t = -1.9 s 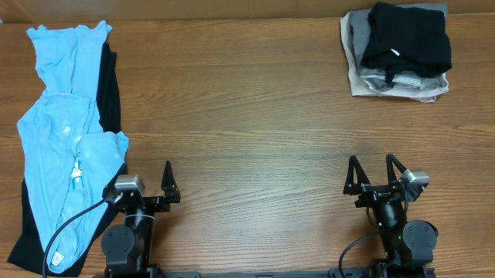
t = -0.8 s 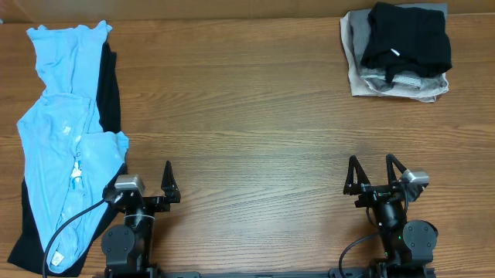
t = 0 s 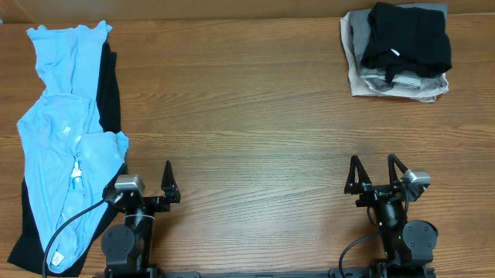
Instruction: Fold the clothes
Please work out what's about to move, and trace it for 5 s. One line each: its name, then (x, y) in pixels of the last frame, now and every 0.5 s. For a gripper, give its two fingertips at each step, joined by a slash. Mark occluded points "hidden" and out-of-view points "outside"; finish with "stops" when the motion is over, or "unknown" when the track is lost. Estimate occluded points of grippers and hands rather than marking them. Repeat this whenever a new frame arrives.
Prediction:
robot's left gripper: (127, 165)/(167, 162) (125, 162)/(166, 159) (112, 153)/(158, 150) (97, 116)/(147, 113) (106, 113)/(145, 113) (87, 150)/(112, 144) (102, 151)/(120, 147) (107, 144)/(117, 142) (97, 134)/(109, 130) (82, 149)/(101, 141) (90, 157)/(111, 148)
robot's right gripper: (353, 157)/(388, 156) (357, 154)/(393, 153) (364, 152)/(405, 146) (371, 117)/(415, 119) (340, 98)/(376, 104) (331, 106)/(362, 114) stops

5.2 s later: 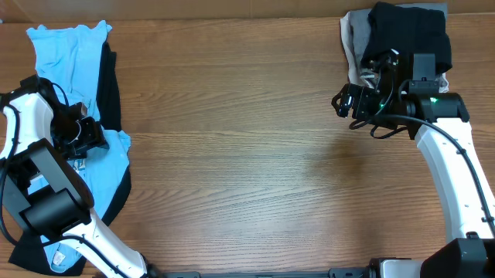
light blue t-shirt: (68, 144) (68, 144) (68, 144) (68, 143) (71, 131) (98, 112) (150, 103) (202, 94) (209, 93) stops
robot's left gripper: (88, 156)/(109, 146) (84, 151)/(106, 142) (91, 153)/(106, 147) (99, 152)/(100, 152) (82, 127)/(82, 127) (147, 74)/(147, 74) (272, 63)/(273, 63) (309, 60)/(312, 62) (243, 69)/(276, 85) (121, 89)/(159, 85) (114, 127)/(147, 119)
robot's right gripper: (332, 103)/(365, 111) (333, 103)/(366, 111) (334, 103)/(366, 111) (334, 103)/(366, 111) (334, 102)/(366, 110) (336, 104)/(365, 112) (378, 100)/(409, 115) (389, 104)/(421, 122) (384, 102)/(416, 119) (368, 101)/(401, 115) (364, 103)/(396, 117)

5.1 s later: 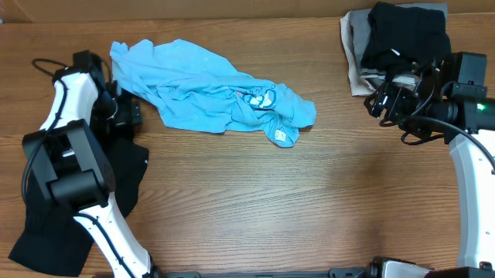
light blue t-shirt: (209, 93) (209, 93) (214, 94) (219, 95) (224, 96) (244, 96) (245, 97) (245, 97) (245, 94) (249, 88) (259, 84)
robot's left gripper: (108, 131)/(141, 123) (78, 136)/(112, 125) (65, 101)/(103, 91) (117, 75)/(154, 70) (128, 73)/(165, 70) (128, 72)/(165, 70) (128, 70)/(165, 68) (128, 70)/(165, 68) (128, 70)/(165, 67) (129, 80)/(166, 78) (130, 95)/(166, 94)
robot's right gripper: (364, 103)/(396, 117) (357, 106)/(388, 120) (299, 111)/(329, 115) (287, 118)/(308, 118) (328, 99)/(328, 99) (339, 71)/(361, 75) (251, 78)/(277, 69) (254, 108)/(272, 101) (266, 105)/(267, 105) (293, 80)/(293, 80) (326, 58)/(326, 58)

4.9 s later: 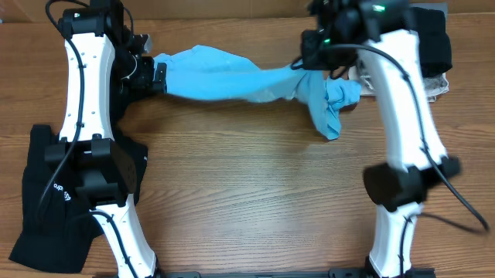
light blue t-shirt: (254, 82) (273, 99) (284, 120) (285, 119) (285, 119) (285, 119) (285, 118) (289, 104) (282, 89) (246, 115) (238, 141)
robot's left gripper: (130, 92)/(166, 91) (130, 96)/(166, 96) (163, 91)/(195, 94) (162, 105)/(191, 98) (162, 111)/(183, 102) (166, 113)/(183, 105) (180, 102)/(181, 102) (145, 75)/(145, 75) outside outside (14, 62)/(14, 62)
robot's right gripper: (310, 62)/(310, 62) (356, 112)/(356, 112) (379, 132)/(379, 132) (377, 123)/(378, 123) (377, 123)/(378, 123) (377, 123)/(378, 123) (377, 123)/(378, 123) (384, 104)/(386, 104) (480, 82)/(480, 82) outside (433, 70)/(434, 70)

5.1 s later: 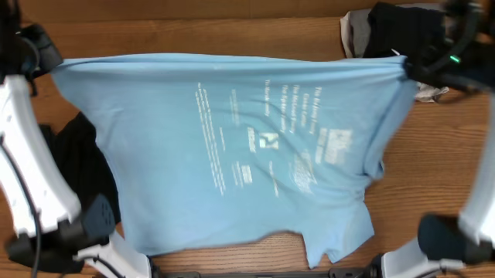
robot's left gripper: (35, 62)/(35, 62) (91, 61)/(92, 61) (125, 79)/(125, 79) (132, 106)/(132, 106) (134, 110)/(134, 110) (133, 103)/(134, 103) (133, 100)/(133, 100) (133, 99)/(133, 99) (133, 98)/(133, 98) (121, 67)/(121, 67) (121, 50)/(121, 50)
robot's right gripper: (403, 65)/(403, 65) (341, 60)/(341, 60) (336, 87)/(336, 87) (339, 122)/(339, 122) (330, 106)/(348, 110) (327, 78)/(347, 79) (326, 88)/(342, 89) (330, 82)/(345, 83) (336, 85)/(338, 85) (354, 59)/(354, 59) (347, 57)/(347, 57)

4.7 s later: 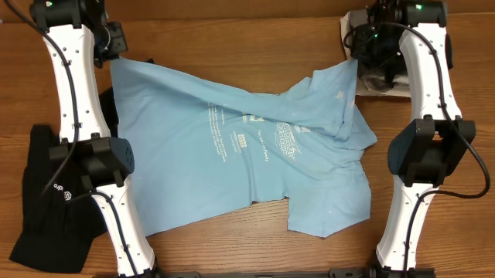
light blue t-shirt: (238, 148) (238, 147) (237, 137) (234, 125) (235, 120) (237, 128) (241, 140) (243, 143) stops
robot's left gripper: (115, 54)/(115, 54) (123, 48)/(123, 48) (120, 28)/(120, 28) (112, 2)/(112, 2) (110, 16)/(110, 15) (116, 47)/(116, 47) (117, 73)/(117, 73) (128, 102)/(128, 102) (133, 115)/(133, 115) (113, 117)/(150, 113) (69, 57)/(118, 49)
robot's right gripper: (353, 57)/(353, 57) (349, 55)/(349, 55) (352, 42)/(352, 42) (357, 20)/(357, 20) outside (366, 16)/(366, 16) (358, 50)/(358, 50) (350, 97)/(350, 97) (355, 114)/(355, 114) (349, 104)/(361, 107) (384, 38)/(423, 47)

